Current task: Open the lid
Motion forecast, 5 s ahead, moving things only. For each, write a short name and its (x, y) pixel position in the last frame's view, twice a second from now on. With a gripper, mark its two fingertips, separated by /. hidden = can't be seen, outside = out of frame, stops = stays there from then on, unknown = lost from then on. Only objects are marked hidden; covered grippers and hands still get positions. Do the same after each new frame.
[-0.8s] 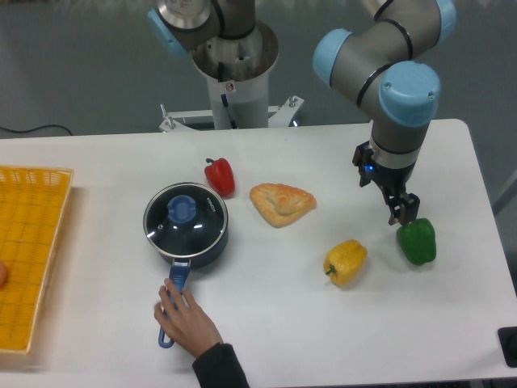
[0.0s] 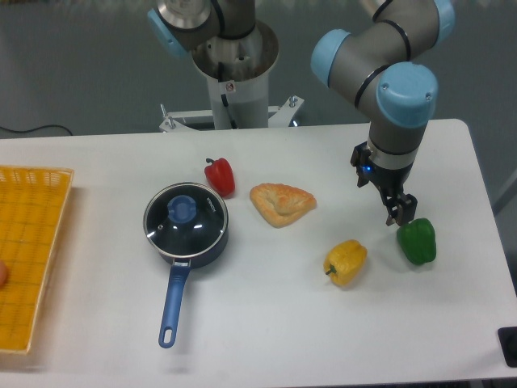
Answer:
gripper: (392, 221)/(365, 186) (381, 218)/(355, 183) (349, 219)/(316, 190) (295, 214)/(260, 188) (237, 234)/(209, 201) (192, 242)/(178, 202) (182, 233)/(176, 192) (182, 226)/(176, 186) (183, 230)/(177, 190) stops

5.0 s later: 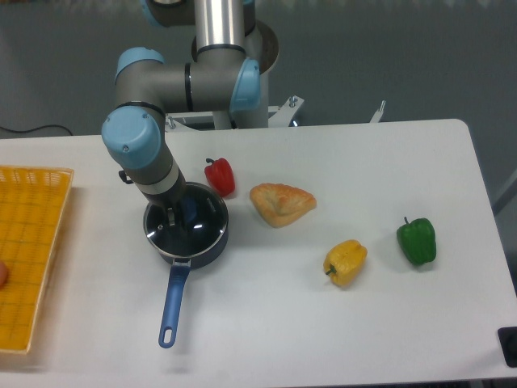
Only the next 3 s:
glass lid with blue knob: (186, 220) (186, 221) (187, 221) (188, 222) (207, 226) (232, 231) (257, 235)
gripper: (184, 229)/(179, 194) (185, 226)/(180, 200) (185, 225)/(181, 200) (186, 226)/(182, 201) (204, 230)/(198, 205) (241, 236)/(231, 212) (261, 237)/(251, 213)

